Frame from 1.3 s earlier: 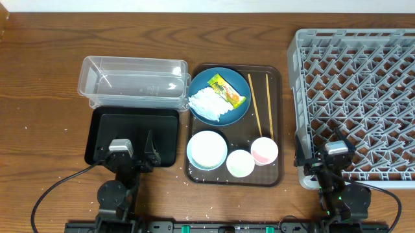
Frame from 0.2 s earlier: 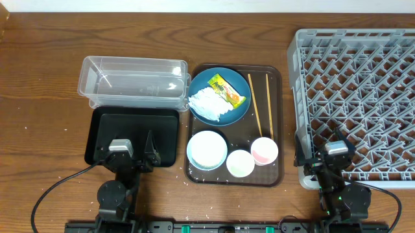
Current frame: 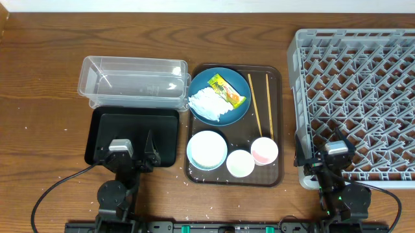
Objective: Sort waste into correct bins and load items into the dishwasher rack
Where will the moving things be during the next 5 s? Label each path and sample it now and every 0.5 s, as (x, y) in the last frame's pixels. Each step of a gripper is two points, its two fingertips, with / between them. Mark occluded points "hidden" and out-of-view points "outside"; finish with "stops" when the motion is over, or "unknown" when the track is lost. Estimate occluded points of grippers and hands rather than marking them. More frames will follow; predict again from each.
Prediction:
pale green cup: (241, 163) (241, 163) (241, 163) (241, 163) (241, 163) (241, 163) (241, 163) (235, 147) (229, 131) (240, 117) (277, 106)
left gripper: (104, 133)/(150, 131) (114, 130)/(160, 134) (125, 128)/(169, 138) (141, 121)/(178, 139) (193, 123)/(200, 129) (222, 162)/(232, 170) (224, 159)/(232, 162) (219, 143)/(224, 146) (213, 126)/(215, 129) (211, 116)/(211, 119) (214, 116)/(214, 120)
right gripper: (296, 135)/(337, 129) (292, 138)/(331, 129) (287, 142)/(326, 128) (283, 141)/(318, 127) (277, 113)/(293, 107) (278, 119)/(288, 114) (278, 122)/(288, 116) (259, 129)/(268, 113) (241, 136)/(249, 110) (243, 133)/(251, 107) (277, 118)/(286, 101)

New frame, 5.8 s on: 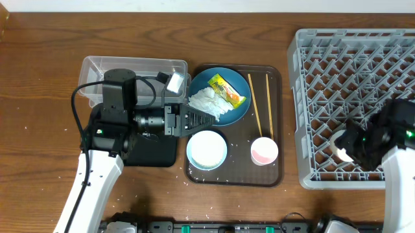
pink cup: (264, 151) (264, 151) (264, 151) (261, 153) (239, 119) (225, 111) (230, 112) (238, 108) (335, 110) (396, 143) (380, 138)
left gripper: (215, 117)/(215, 120) (237, 138)/(239, 142) (248, 149)/(257, 152) (246, 146)/(252, 150) (225, 115)/(227, 118) (211, 106)/(211, 110) (212, 110)/(212, 113) (214, 110)/(214, 113) stops
right gripper: (336, 143)/(350, 123) (331, 126)/(333, 113) (314, 126)/(314, 116) (311, 124)/(313, 116) (287, 123)/(300, 112) (244, 130)/(260, 107) (232, 131)/(245, 105) (242, 126)/(256, 104) (328, 123)/(341, 109) (385, 149)/(384, 134) (384, 144)/(378, 126)

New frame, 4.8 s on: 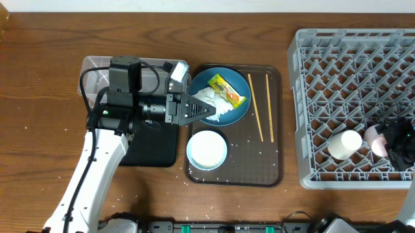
light blue bowl: (207, 150) (207, 150) (207, 150) (207, 150) (207, 150) (207, 150) (207, 150) (207, 149) (178, 135) (159, 129) (156, 126)
white rice: (207, 150) (207, 150) (207, 150) (207, 150) (207, 150) (207, 150) hidden hidden (168, 133) (149, 144) (145, 144)
left gripper: (216, 109)/(216, 112) (216, 108)/(216, 111) (216, 107)/(216, 111) (216, 107)/(216, 111) (217, 112)/(217, 116) (220, 136)/(222, 143) (219, 150)/(230, 156) (222, 150)/(228, 154) (191, 127)/(193, 132) (162, 120)/(162, 123) (155, 117)/(155, 120)
right gripper: (383, 146)/(377, 129) (387, 139)/(380, 123) (384, 138)/(377, 122) (378, 134)/(370, 117) (386, 137)/(380, 120) (355, 124)/(350, 105) (334, 121)/(329, 104) stops

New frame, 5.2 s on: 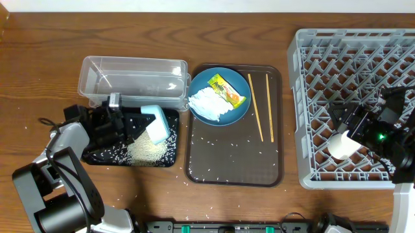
light blue bowl: (156, 124) (158, 127) (175, 135) (207, 145) (222, 161) stops
crumpled white napkin: (209, 104) (209, 104) (209, 104) (209, 104) (209, 104) (209, 104) (209, 104) (209, 104) hidden (204, 96) (174, 84)
left gripper: (155, 116)/(155, 119) (158, 117)/(158, 120) (176, 126)/(177, 129) (216, 140)/(219, 145) (232, 150)/(237, 153) (228, 130)/(239, 137) (224, 111)/(241, 121) (215, 106)/(236, 117) (220, 107)/(226, 110) (205, 93)/(210, 96) (179, 80)/(186, 82)
right gripper: (334, 121)/(329, 106) (334, 121)/(329, 106) (334, 121)/(329, 106) (334, 121)/(329, 106) (334, 121)/(329, 106) (333, 122)/(329, 107) (333, 124)/(329, 109) (330, 127)/(327, 115) (326, 132)/(322, 120) stops

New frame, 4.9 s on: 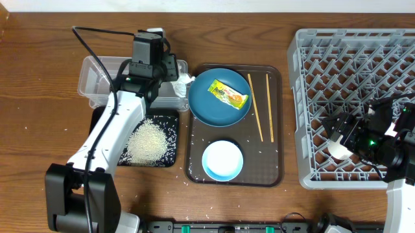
crumpled white napkin: (176, 83) (163, 86) stops
yellow snack wrapper: (228, 94) (228, 94) (228, 94) (226, 96) (228, 83) (187, 77) (167, 81) stops
left gripper: (172, 78)/(178, 79) (209, 91)/(220, 95) (215, 91)/(229, 96) (222, 97)/(228, 99) (222, 84)/(228, 86) (185, 79)/(196, 81) (157, 88)/(177, 88) (144, 99)/(170, 97) (127, 106)/(167, 104) (117, 113)/(163, 113) (121, 128)/(161, 133)

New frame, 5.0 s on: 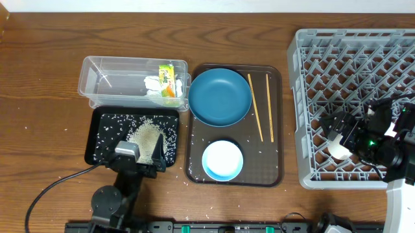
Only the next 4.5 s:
light blue bowl: (222, 161) (222, 161) (222, 161) (222, 161) (222, 161) (224, 159) (247, 136) (319, 103) (386, 72) (371, 75)
right gripper: (324, 131)/(321, 118) (324, 131)/(321, 118) (324, 130)/(321, 117) (310, 132)/(306, 118) (252, 153)/(248, 140) (238, 155)/(246, 152) (259, 136)/(264, 133) (326, 106)/(330, 104) (387, 79)/(391, 76) (375, 79)/(379, 76)

